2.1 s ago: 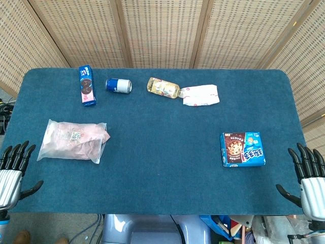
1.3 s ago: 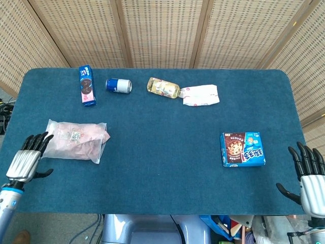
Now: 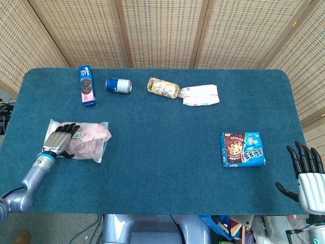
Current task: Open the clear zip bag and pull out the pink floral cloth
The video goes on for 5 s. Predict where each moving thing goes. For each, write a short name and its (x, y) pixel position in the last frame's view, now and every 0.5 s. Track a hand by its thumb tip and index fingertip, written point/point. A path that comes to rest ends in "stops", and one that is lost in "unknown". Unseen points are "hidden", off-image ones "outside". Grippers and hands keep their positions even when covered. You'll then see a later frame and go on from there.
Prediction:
clear zip bag: (76, 140) (84, 144) (103, 132) (129, 131) (145, 128) (156, 130) (163, 132) (161, 130) (161, 129) (161, 132) (161, 135)
pink floral cloth: (78, 140) (86, 143) (105, 131) (131, 130) (147, 127) (158, 128) (165, 130) (163, 129) (163, 129) (164, 130) (164, 131)
left hand: (74, 156)/(80, 126) (80, 152)/(83, 135) (92, 144)/(98, 123) (116, 142)/(122, 121) (130, 139)/(137, 118) (140, 140)/(149, 120) (148, 142)/(157, 120) (147, 139)/(157, 119) (146, 138)/(155, 117) (146, 138)/(156, 117) (144, 139)/(155, 120)
right hand: (276, 183)/(287, 146) (274, 184)/(283, 147) (261, 175)/(265, 135) (238, 159)/(236, 125) (216, 153)/(210, 123) (198, 149)/(192, 120) (183, 147)/(178, 119) (177, 148)/(174, 119) (174, 147)/(171, 117) (174, 144)/(171, 114) (168, 140)/(169, 123)

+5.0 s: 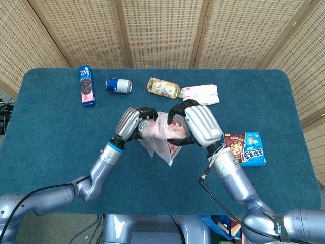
clear zip bag: (161, 135) (160, 132) (159, 132) (159, 132) (158, 131) (159, 129) (160, 128) (162, 128) (163, 133) (164, 143) (159, 160)
pink floral cloth: (164, 131) (164, 129) (164, 129) (164, 128) (164, 127) (165, 126) (165, 126) (166, 126) (166, 132) (167, 141) (160, 157)
left hand: (144, 139)/(155, 120) (143, 137)/(154, 117) (143, 136)/(154, 116) (143, 136)/(153, 117) (143, 138)/(155, 114) (144, 137)/(158, 105) (146, 139)/(158, 100) (146, 139)/(153, 101) (137, 139)/(142, 104) (122, 140)/(129, 106) (121, 137)/(132, 113)
right hand: (168, 140)/(169, 123) (170, 138)/(172, 122) (172, 135)/(174, 127) (176, 134)/(182, 131) (177, 133)/(183, 130) (178, 133)/(184, 130) (177, 134)/(183, 130) (178, 134)/(184, 130) (178, 137)/(183, 133) (176, 142)/(181, 138) (165, 158)/(169, 154)

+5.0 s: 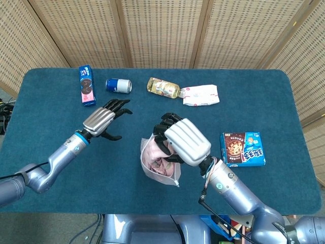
clear zip bag: (159, 160) (155, 163) (153, 161) (151, 162) (151, 162) (151, 162) (152, 161) (152, 155) (146, 145) (131, 135) (103, 133)
pink floral cloth: (160, 157) (155, 160) (153, 158) (152, 159) (151, 159) (151, 159) (153, 158) (156, 152) (158, 142) (164, 131) (191, 130)
left hand: (121, 137)/(132, 113) (126, 143)/(136, 124) (129, 147)/(139, 128) (134, 149)/(144, 133) (136, 150)/(145, 134) (137, 150)/(144, 136) (136, 148)/(141, 138) (130, 144)/(134, 137) (115, 137)/(117, 132) (93, 129)/(94, 126) (65, 124)/(66, 120)
right hand: (165, 158)/(169, 154) (158, 161)/(164, 157) (157, 159)/(162, 155) (155, 160)/(160, 155) (155, 159)/(160, 155) (156, 160)/(161, 156) (159, 159)/(164, 155) (166, 155)/(171, 150) (180, 146)/(185, 142) (198, 132)/(205, 130) (216, 124)/(222, 121)

